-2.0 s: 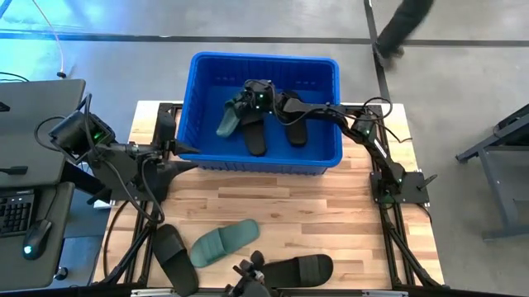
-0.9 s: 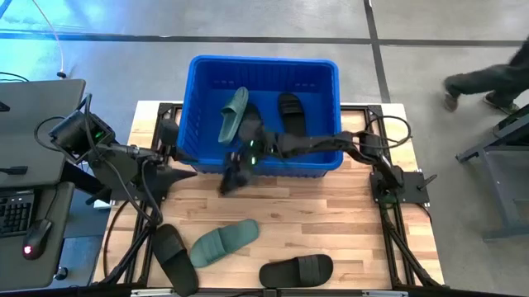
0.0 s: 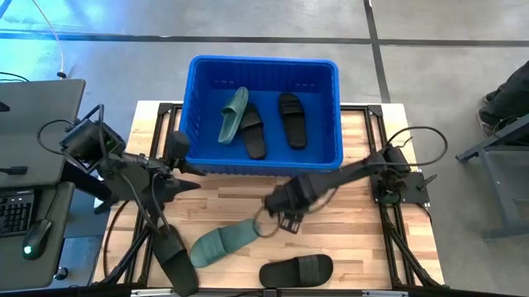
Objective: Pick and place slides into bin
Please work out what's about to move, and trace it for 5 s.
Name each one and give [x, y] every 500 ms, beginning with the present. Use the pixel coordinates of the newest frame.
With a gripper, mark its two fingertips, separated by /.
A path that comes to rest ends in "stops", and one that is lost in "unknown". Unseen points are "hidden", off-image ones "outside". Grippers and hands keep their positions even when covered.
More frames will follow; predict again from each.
robot's left gripper: [206, 175]/[201, 185] [215, 187]/[210, 196] [210, 220]/[203, 226] [211, 246]/[203, 249] [224, 243]/[216, 246] [223, 241]/[216, 244] [220, 247]/[214, 249] [221, 251]/[220, 251] [222, 249]/[218, 250] [226, 252]/[215, 255] [220, 254]/[215, 255]
robot's right gripper: [293, 213]/[297, 205] [296, 243]/[301, 235] [298, 250]/[303, 243] [295, 246]/[300, 239] [295, 246]/[300, 239] [294, 245]/[299, 238] stops

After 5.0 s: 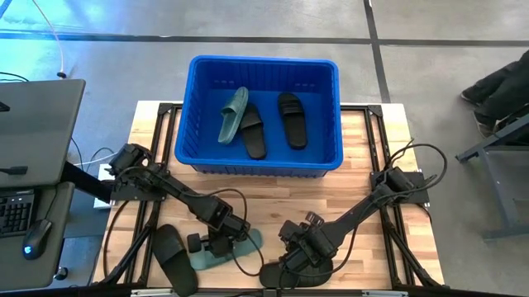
green slide sandal: [225, 249] [250, 234] [269, 144] [262, 117] [260, 102] [267, 105] [272, 109] [276, 113] [279, 117] stops
robot's left gripper: [220, 254]/[215, 255] [237, 246]/[236, 247] [268, 168]/[268, 169] [271, 100]/[271, 100] [254, 112]/[254, 113] [255, 120]/[254, 124] [276, 111]/[276, 115] [279, 120]/[278, 123] [286, 103]/[284, 108] [289, 112]/[286, 116] [286, 117]/[283, 122]
robot's right gripper: [291, 243]/[296, 235] [291, 243]/[296, 235] [290, 244]/[295, 236] [288, 241]/[293, 234] [287, 242]/[291, 234] [285, 256]/[283, 246] [287, 253]/[283, 245] [298, 254]/[293, 246] [294, 250]/[288, 245] [296, 269]/[290, 263] [320, 282]/[317, 272]

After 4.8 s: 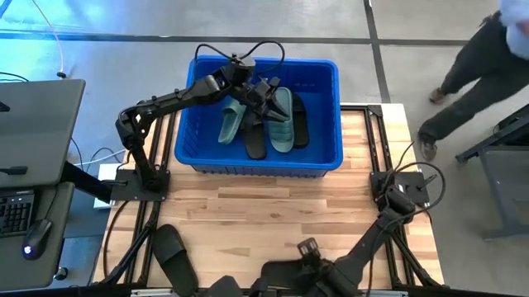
black slide sandal: [298, 273] [298, 273] [297, 270] [293, 256] [288, 242] [288, 235] [287, 238] [285, 241] [284, 240] [280, 237] [276, 230]
robot's left gripper: [286, 117]/[284, 121] [287, 116]/[284, 120] [287, 116]/[284, 120] [287, 116]/[284, 120] [287, 116]/[284, 120] [270, 127]/[265, 132] [243, 129]/[238, 135] [247, 132]/[243, 138] stops
robot's right gripper: [310, 268]/[306, 259] [333, 286]/[329, 277] [332, 287]/[328, 278] [325, 281]/[324, 281] [309, 267]/[309, 267] [294, 253]/[294, 253] [288, 250]/[288, 250] [285, 273]/[285, 268] [292, 265]/[292, 258] [292, 251]/[292, 247] [288, 251]/[289, 246]

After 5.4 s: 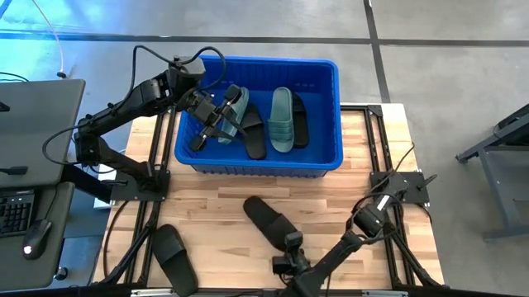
green slide sandal: [233, 115] [233, 115] [233, 115] [233, 115] [233, 115] [232, 114] [231, 110] [228, 105] [226, 105] [226, 110] [226, 114]
black slide sandal: [272, 224] [263, 211] [260, 211] [255, 200] [249, 184] [238, 153] [232, 140] [230, 140] [230, 144] [232, 149] [233, 155]
robot's left gripper: [245, 136]/[241, 142] [245, 136]/[241, 142] [245, 136]/[241, 142] [246, 135]/[242, 141] [246, 133]/[242, 139] [238, 134]/[233, 140] [232, 134]/[227, 140] [232, 134]/[228, 140] [233, 134]/[229, 140] [232, 134]/[228, 140] [214, 170]/[210, 174]
robot's right gripper: [283, 237]/[283, 233] [276, 221]/[277, 217] [275, 217]/[275, 217] [278, 232]/[278, 232] [281, 175]/[281, 175] [277, 129]/[277, 129] [242, 136]/[242, 136] [243, 140]/[243, 137] [240, 149]/[240, 148] [240, 152]/[240, 152] [243, 182]/[243, 182]

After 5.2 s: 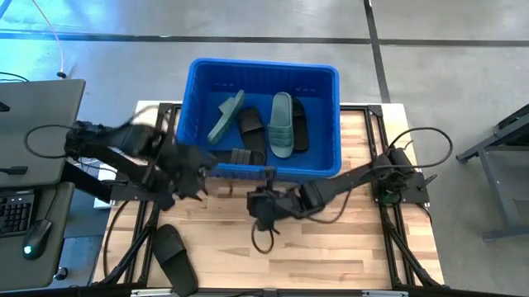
robot's left gripper: [208, 194]/[203, 199] [205, 216]/[202, 221] [190, 240]/[188, 245] [179, 252]/[177, 258] [175, 246]/[174, 252] [188, 252]/[188, 257] [195, 259]/[194, 264] [196, 259]/[194, 264] [188, 261]/[186, 267] [204, 269]/[202, 275] [209, 271]/[207, 276]
robot's right gripper: [247, 192]/[247, 192] [259, 207]/[259, 207] [263, 195]/[263, 195] [261, 183]/[261, 183] [260, 176]/[260, 176] [260, 176]/[260, 176] [259, 177]/[259, 177] [259, 185]/[259, 185] [261, 197]/[261, 197] [261, 201]/[261, 201] [261, 203]/[261, 203]

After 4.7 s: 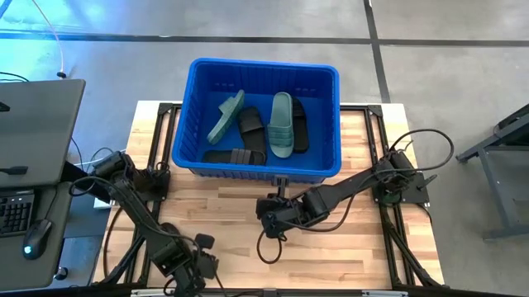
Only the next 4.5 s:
robot's left gripper: [208, 269]/[206, 275] [210, 266]/[208, 272] [203, 261]/[200, 267] [205, 256]/[199, 274] [195, 259]/[192, 277] [186, 245]/[185, 261] [179, 239]/[179, 255] [177, 232]/[178, 246] [176, 238]/[176, 240] [190, 245]/[190, 245]

